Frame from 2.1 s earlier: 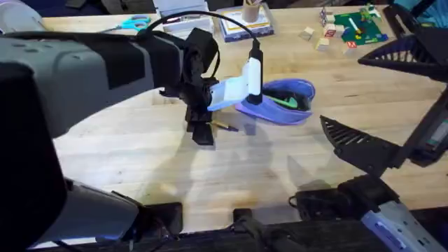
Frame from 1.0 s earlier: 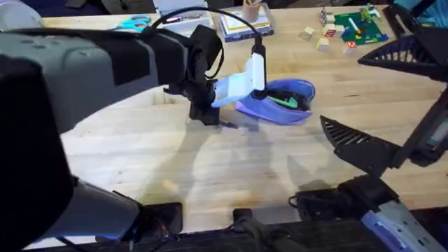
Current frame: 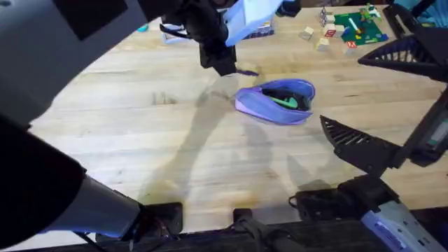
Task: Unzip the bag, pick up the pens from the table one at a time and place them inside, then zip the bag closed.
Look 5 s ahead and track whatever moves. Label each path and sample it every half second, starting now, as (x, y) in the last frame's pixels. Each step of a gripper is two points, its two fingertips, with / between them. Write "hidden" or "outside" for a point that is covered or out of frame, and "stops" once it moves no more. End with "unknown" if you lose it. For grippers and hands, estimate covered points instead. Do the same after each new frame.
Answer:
yellow pen with dark tip: (230, 69) (260, 69) (302, 88) (312, 90) (305, 99) (298, 102) hidden hidden (286, 107) stops
robot's left gripper: (236, 65)/(236, 65) (265, 64)/(265, 65) (303, 81)/(303, 81) (310, 85)/(310, 85) (304, 97)/(304, 97) (288, 97)/(288, 98) (278, 83)/(286, 111) (278, 80)/(287, 109) (245, 40)/(258, 74) (220, 37)/(224, 74) (214, 35)/(217, 73)
robot's right gripper: (321, 116)/(359, 61) (321, 116)/(359, 61) (321, 116)/(358, 61) (321, 119)/(357, 65) (320, 123)/(355, 72) (320, 123)/(355, 72) (320, 123)/(355, 72) (320, 123)/(355, 72) (320, 123)/(355, 72) (320, 123)/(355, 71) (318, 121)/(352, 65)

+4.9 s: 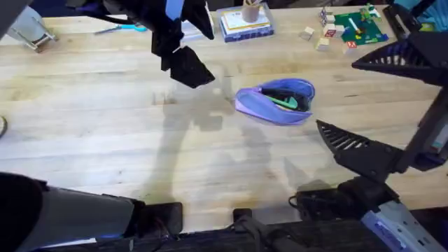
robot's left gripper: (215, 35)/(218, 73) (214, 47)/(213, 79) (222, 64)/(218, 90) (225, 68)/(221, 93) stops
robot's right gripper: (318, 120)/(353, 65) (310, 113)/(342, 68) (294, 104)/(320, 74) (272, 102)/(293, 87) (260, 95)/(284, 99) (261, 90)/(287, 94) (253, 84)/(279, 89) (244, 91)/(267, 98) (232, 87)/(255, 95) (228, 85)/(250, 94) (233, 78)/(252, 90)

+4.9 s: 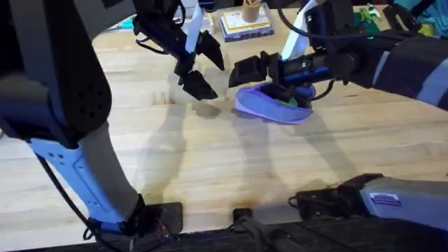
robot's left gripper: (225, 67)/(221, 92) (225, 67)/(221, 92) (225, 67)/(221, 92) (225, 67)/(221, 92) (225, 67)/(221, 92) (225, 67)/(221, 92) (225, 67)/(221, 92) (225, 67)/(222, 92) (225, 67)/(222, 92) (225, 60)/(220, 88) (216, 73)/(208, 101)
robot's right gripper: (230, 83)/(250, 93) (236, 75)/(254, 87) (238, 73)/(256, 85) (239, 73)/(257, 84) (239, 78)/(257, 85) (244, 74)/(263, 80) (245, 75)/(264, 81) (246, 77)/(265, 82) (254, 71)/(277, 73) (246, 67)/(274, 58) (237, 84)/(262, 70)

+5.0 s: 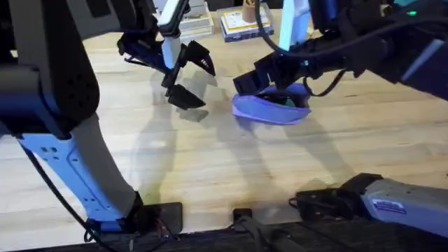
robot's left gripper: (216, 73)/(208, 101) (216, 74)/(208, 101) (216, 74)/(208, 101) (216, 74)/(208, 101) (216, 74)/(208, 101) (220, 67)/(213, 96) (250, 80)/(241, 107) (250, 95)/(250, 96) stops
robot's right gripper: (237, 84)/(262, 70) (232, 89)/(256, 76) (227, 97)/(250, 83) (233, 94)/(244, 87) (238, 89)/(238, 89) (240, 79)/(240, 79) (242, 78)/(242, 78) (242, 78)/(243, 78) (261, 79)/(261, 79) (291, 86)/(291, 86) (326, 91)/(326, 91)

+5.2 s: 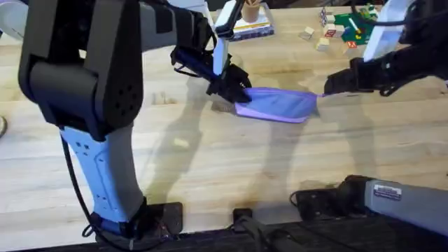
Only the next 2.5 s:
robot's left gripper: (254, 96)/(254, 96) (254, 96)/(253, 96) (253, 96)/(253, 96) (253, 96)/(253, 96) (253, 82)/(247, 107) (244, 68)/(239, 96)
robot's right gripper: (327, 90)/(327, 90) (320, 101)/(320, 101) (326, 80)/(350, 81) (336, 76)/(372, 75) stops

